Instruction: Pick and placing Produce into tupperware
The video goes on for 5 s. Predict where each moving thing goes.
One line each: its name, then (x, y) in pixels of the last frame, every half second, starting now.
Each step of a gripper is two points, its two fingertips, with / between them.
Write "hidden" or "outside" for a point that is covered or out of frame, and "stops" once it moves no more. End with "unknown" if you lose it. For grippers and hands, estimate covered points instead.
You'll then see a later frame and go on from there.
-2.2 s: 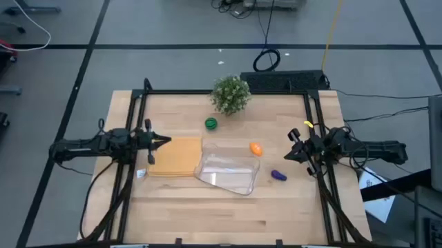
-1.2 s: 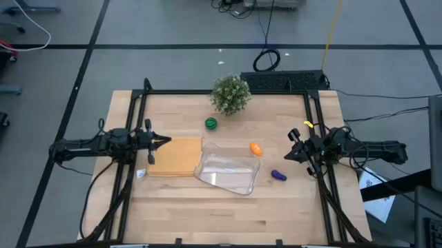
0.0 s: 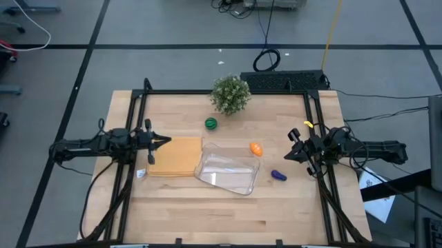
robot's left gripper: (171, 138)/(171, 139) (171, 138)/(171, 139) (171, 138)/(171, 139) (171, 138)/(171, 139) (171, 137)/(171, 139) (170, 135)/(170, 136) (169, 129)/(169, 130) (169, 129)/(169, 131) (168, 127)/(169, 128) (169, 123)/(169, 124) (172, 114)/(173, 115)
robot's right gripper: (285, 158)/(285, 158) (285, 158)/(285, 158) (285, 158)/(285, 158) (285, 158)/(285, 158) (285, 158)/(285, 158) (285, 158)/(285, 158) (282, 149)/(282, 149) stops

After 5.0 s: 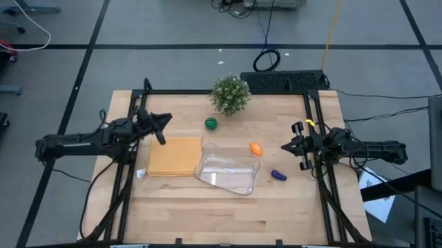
robot's left gripper: (172, 114)/(173, 115) (182, 110)/(188, 118) (189, 105)/(194, 114) (200, 98)/(204, 107) (208, 101)/(212, 110) (206, 105)/(210, 114) (205, 110)/(211, 120) (206, 113)/(211, 124) stops

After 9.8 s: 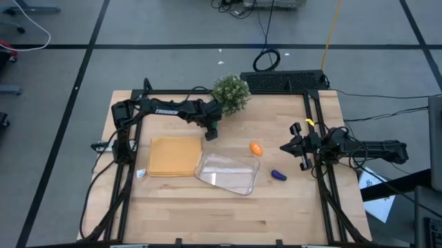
green toy watermelon: (211, 123) (211, 123) (211, 121) (210, 120) (209, 118) (203, 114) (197, 109) (188, 106) (172, 106) (168, 115) (169, 126)
robot's left gripper: (210, 117)/(215, 131) (211, 119)/(214, 129) (210, 117)/(213, 127) (210, 113)/(214, 124) (208, 113)/(212, 125) (210, 110)/(213, 122) (208, 106)/(210, 120) (191, 98)/(192, 114) (174, 98)/(175, 115) (171, 109)/(172, 124) (175, 121)/(173, 136)

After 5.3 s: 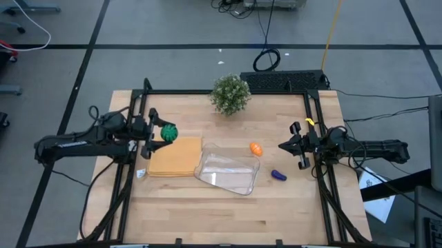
green toy watermelon: (169, 133) (173, 132) (176, 131) (186, 130) (204, 132) (215, 139) (218, 150) (220, 159) (218, 163) (217, 166) (218, 168)
robot's left gripper: (176, 126)/(173, 142) (179, 128)/(178, 143) (179, 126)/(179, 140) (189, 122)/(190, 136) (211, 126)/(210, 140) (221, 133)/(220, 146) (226, 145)/(223, 158) (223, 154)/(219, 167) (222, 156)/(217, 169) (223, 159)/(218, 171) (223, 162)/(218, 175)

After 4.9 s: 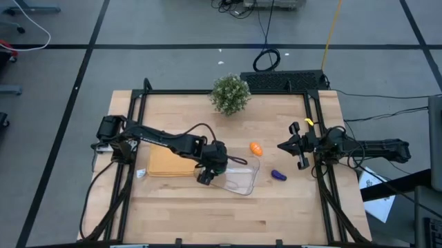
robot's left gripper: (223, 161)/(218, 174) (223, 163)/(217, 175) (222, 162)/(217, 175) (222, 161)/(217, 174) (223, 160)/(217, 174) (226, 153)/(220, 168) (217, 153)/(216, 155) (215, 147)/(215, 147) (194, 128)/(194, 128) (184, 131)/(184, 131) (177, 133)/(177, 133)

